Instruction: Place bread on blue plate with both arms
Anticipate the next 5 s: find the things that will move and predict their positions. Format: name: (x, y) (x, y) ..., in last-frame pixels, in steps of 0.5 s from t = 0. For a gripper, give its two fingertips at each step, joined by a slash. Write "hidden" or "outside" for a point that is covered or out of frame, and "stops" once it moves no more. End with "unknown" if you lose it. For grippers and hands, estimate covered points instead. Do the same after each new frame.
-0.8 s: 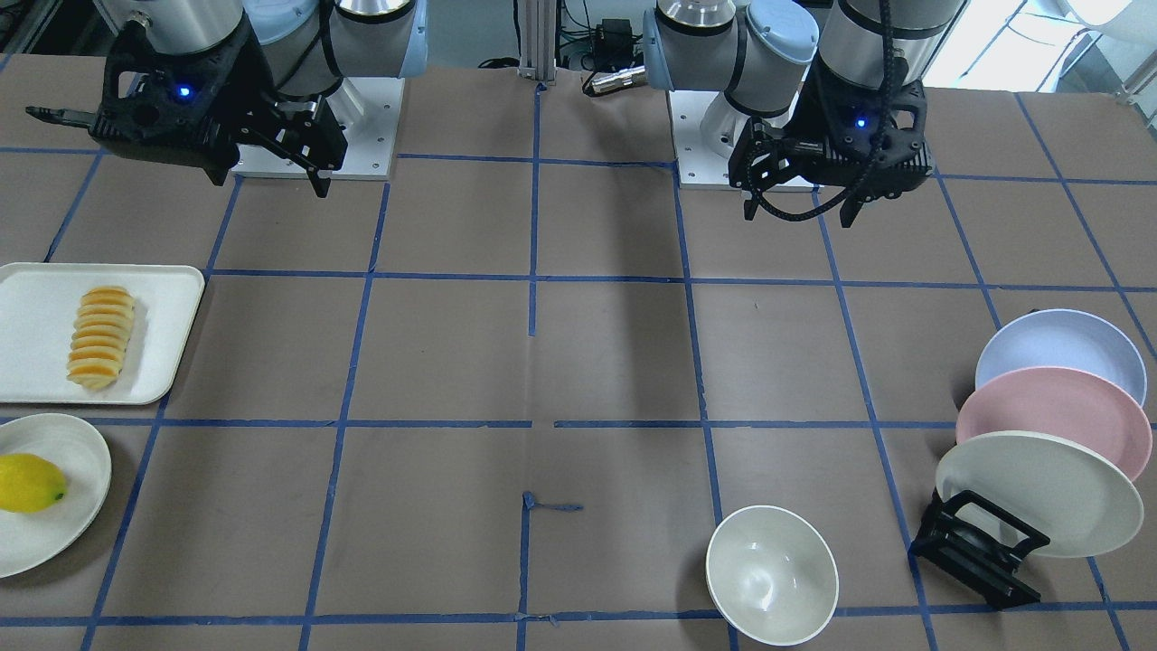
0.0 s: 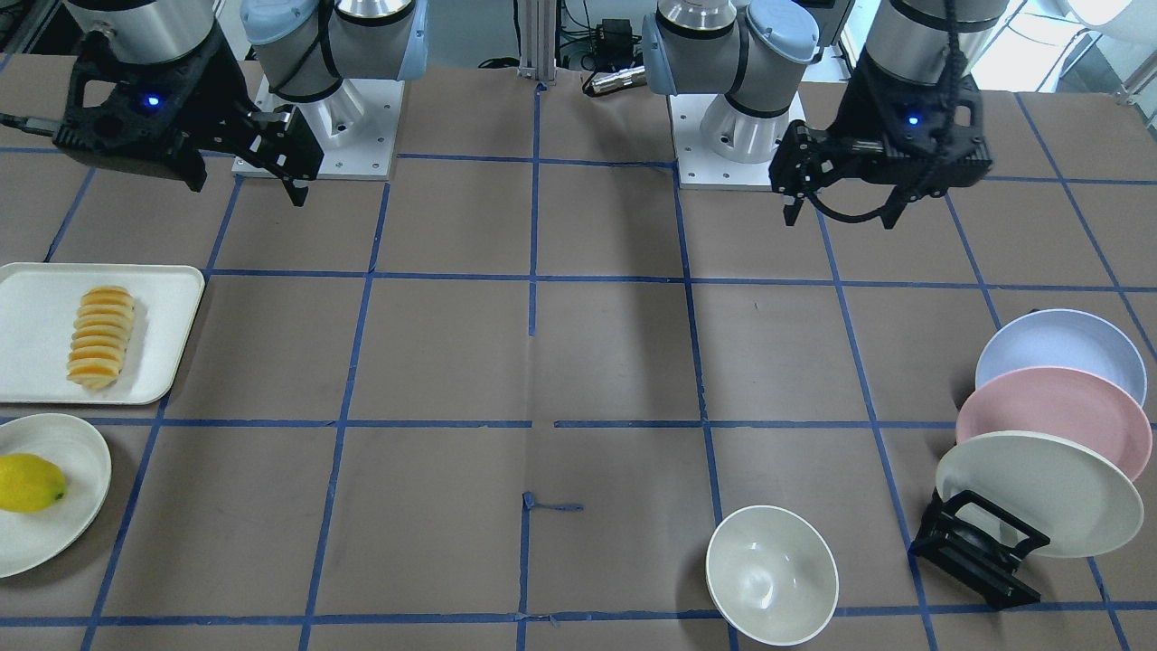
sliced bread loaf: (101, 336) (101, 336) (101, 336) (101, 336) (101, 336) (101, 336) (101, 334) (95, 320) (43, 310) (32, 305) (86, 307)
blue plate: (1059, 363) (1059, 363) (1059, 363) (1059, 363) (1059, 363) (1062, 363) (1072, 358) (1081, 342) (1016, 271) (912, 254) (745, 321)
robot's left gripper: (879, 226)/(791, 223) (1012, 224)/(935, 241) (1127, 206)/(1082, 242) outside/(1149, 303) (1144, 292)/(1110, 335) (1131, 301)/(1103, 339) (1116, 321)/(1113, 325) (1129, 309)/(1129, 309) (1098, 238)/(1098, 238) (994, 202)/(994, 202) (826, 272)/(826, 272)
robot's right gripper: (299, 199)/(206, 185) (174, 220)/(85, 199) (78, 250)/outside (57, 307)/outside (98, 320)/(25, 313) (122, 345)/(53, 338) (135, 351)/(71, 345) (117, 330)/(86, 327) (64, 321)/(47, 319) (22, 320)/(10, 319) (103, 317)/(91, 316)

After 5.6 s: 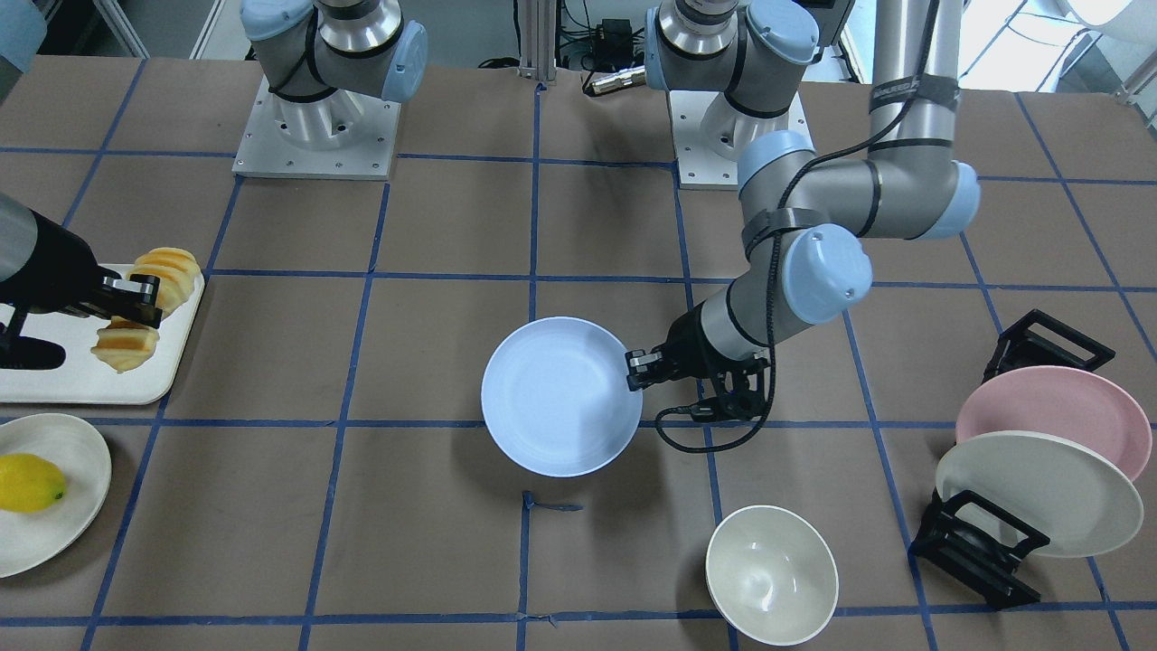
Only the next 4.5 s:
sliced bread loaf: (146, 309) (253, 314) (385, 334) (475, 358) (525, 388) (540, 395) (548, 399) stops
blue plate: (560, 396) (528, 411) stops
robot's left gripper: (638, 379)/(638, 379) (596, 402)/(596, 402) (620, 416)/(594, 417) (693, 411)/(631, 417) (758, 309)/(684, 315) (792, 253)/(711, 256) (805, 241)/(722, 242) (824, 240)/(738, 238) (822, 233)/(737, 230) (845, 251)/(755, 247)
robot's right gripper: (158, 319)/(146, 319) (265, 319)/(253, 319) (390, 332)/(379, 331) (487, 369)/(477, 369) (539, 388)/(529, 388) (543, 394)/(533, 394) (562, 395)/(514, 396) (545, 382)/(475, 382) (409, 315)/(327, 311) (304, 243)/(213, 236)

